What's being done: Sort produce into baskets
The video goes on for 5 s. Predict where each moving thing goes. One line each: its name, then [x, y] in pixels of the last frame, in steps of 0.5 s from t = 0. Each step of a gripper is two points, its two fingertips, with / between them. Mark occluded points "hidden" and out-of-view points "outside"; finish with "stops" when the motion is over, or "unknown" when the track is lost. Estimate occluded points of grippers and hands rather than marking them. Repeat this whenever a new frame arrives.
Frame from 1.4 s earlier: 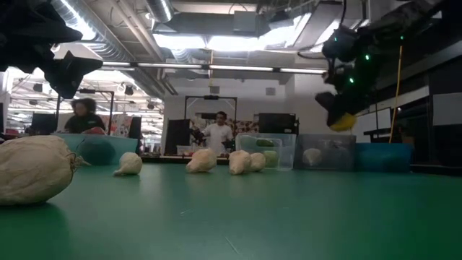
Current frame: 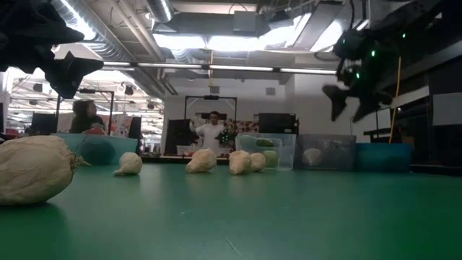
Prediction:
white garlic bulb: [256, 162] [256, 162] [256, 162] [256, 162] [256, 162] [256, 162] [257, 161] [256, 111] [284, 106] [314, 116] [321, 150]
robot's right gripper: [334, 121]/[354, 123] [294, 65]/[299, 84] [262, 98]/[262, 104] [255, 152]/[257, 148] [250, 164]/[253, 157] [251, 163]/[254, 160] [252, 160]/[254, 159] [250, 106]/[251, 108] [286, 89]/[289, 88] [311, 114]/[316, 114] [309, 117]/[322, 118]

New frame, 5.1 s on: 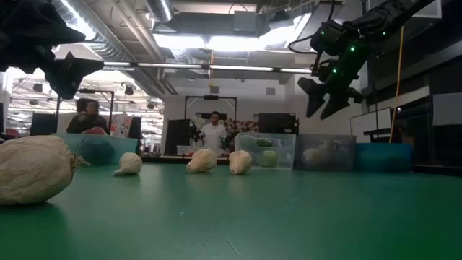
white garlic bulb: [240, 162] [240, 162] [240, 162] [240, 162] [241, 162] [242, 162] [242, 142] [242, 116] [251, 97] [297, 105] [313, 113]
robot's right gripper: [308, 116]/[322, 118] [277, 84]/[283, 99] [256, 70]/[261, 83] [226, 116]/[238, 124] [227, 140]/[249, 144] [228, 159]/[252, 159] [233, 165]/[250, 165] [225, 158]/[236, 161] [239, 90]/[248, 95] [290, 103]/[301, 103] [304, 115]/[316, 116]

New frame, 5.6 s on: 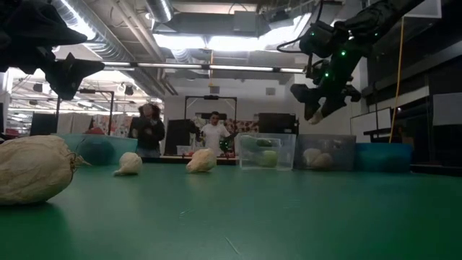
white garlic bulb: [315, 116] [318, 161] stops
white garlic bulb: [202, 161] [202, 161] [202, 161] [202, 161] [202, 161] [202, 161] [202, 161] [204, 152] [210, 131] [216, 110] [247, 85]
robot's right gripper: [307, 119]/[320, 119] [295, 117]/[313, 119] [261, 84]/[274, 99] [221, 73]/[231, 85] [192, 100]/[200, 106] [193, 148]/[205, 147] [197, 167]/[208, 167] [196, 167]/[207, 168] [197, 165]/[202, 166] [207, 124]/[212, 126] [240, 86]/[245, 87]

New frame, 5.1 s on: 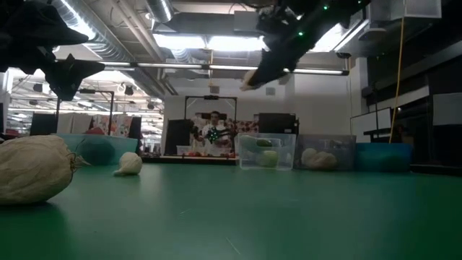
white garlic bulb: [254, 80] [303, 106] [314, 124] [326, 142] [325, 157] stops
robot's left gripper: [102, 66]/[87, 41] [102, 66]/[87, 41] [103, 66]/[87, 41] [103, 67]/[87, 41] [103, 66]/[87, 41] [103, 67]/[87, 42] [103, 67]/[88, 42] [103, 67]/[88, 42] [104, 69]/[88, 45] [103, 73]/[89, 49] [103, 74]/[89, 50]
robot's right gripper: [249, 86]/[253, 87] [298, 110]/[302, 109] [319, 119]/[326, 119] [322, 120]/[330, 120] [313, 116]/[323, 118] [289, 69]/[294, 88] [244, 4]/[242, 29] [169, 1]/[179, 24] [119, 58]/[138, 74] [106, 126]/[130, 128] [105, 170]/[130, 165]

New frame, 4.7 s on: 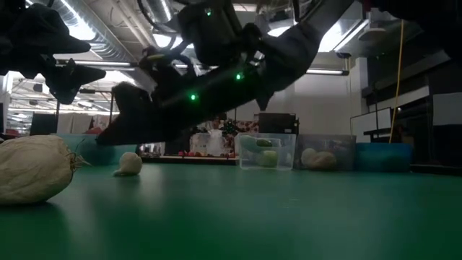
small white garlic bulb: [129, 164] hidden hidden hidden hidden hidden hidden hidden [357, 111] hidden hidden
robot's right gripper: [103, 141]/[127, 141] [105, 181]/[131, 177] [109, 187]/[132, 184] [114, 181]/[127, 179] [136, 128]/[145, 129] [183, 82]/[189, 84] [248, 75]/[253, 75] [310, 98]/[315, 96] [347, 117]/[355, 116] [349, 122]/[363, 121] [326, 98]/[340, 103]

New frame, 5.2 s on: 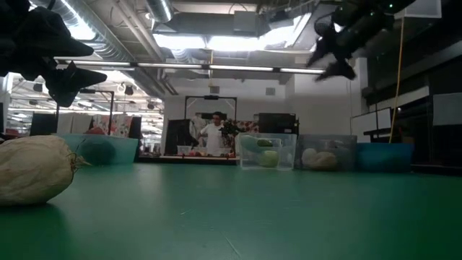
large white garlic bulb: [32, 170] [32, 170] [32, 170] [32, 170] [32, 170] [32, 170] [32, 170] hidden [35, 165] [80, 133] [125, 100]
robot's right gripper: [307, 71]/[316, 83] [273, 3]/[272, 26] outside outside outside/[65, 27] outside/[41, 75] outside/[25, 131] outside/[35, 183] outside/[24, 189] [4, 167]/[36, 169] [96, 115]/[107, 119]

